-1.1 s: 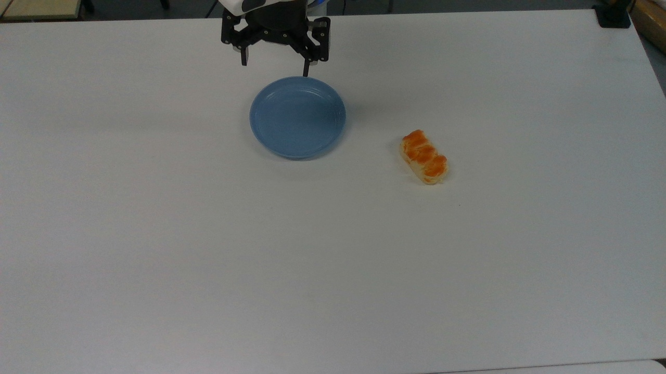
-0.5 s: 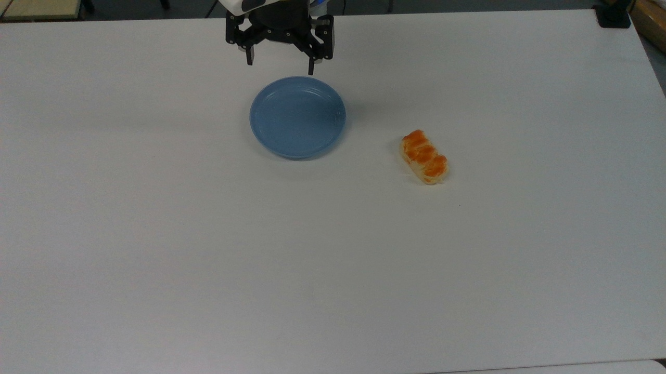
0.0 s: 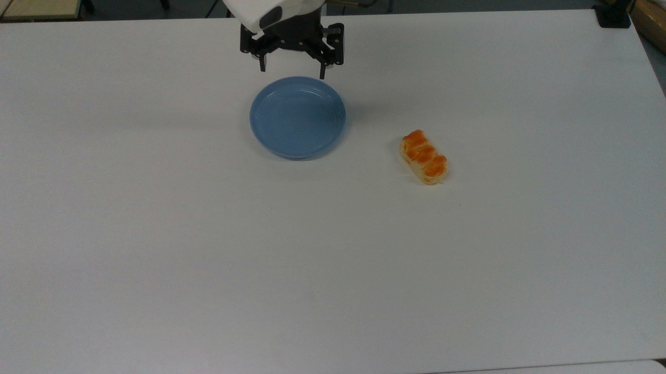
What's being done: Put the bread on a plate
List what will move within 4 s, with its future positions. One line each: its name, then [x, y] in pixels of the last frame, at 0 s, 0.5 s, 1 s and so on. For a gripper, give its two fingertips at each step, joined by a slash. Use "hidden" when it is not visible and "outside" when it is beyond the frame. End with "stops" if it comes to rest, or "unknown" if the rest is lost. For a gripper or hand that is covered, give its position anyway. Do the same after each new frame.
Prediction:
bread roll: [425, 157] [425, 157] [425, 157] [425, 157] [425, 161] [383, 147] [319, 121] [309, 112] [310, 109]
gripper: [266, 68]/[319, 74] [351, 98]/[398, 94] [400, 132]/[441, 122] [402, 155]/[438, 145] [409, 161]/[435, 155] [395, 143]/[423, 139] [299, 118]/[326, 115] [290, 107]/[321, 104] [280, 92]/[326, 92]

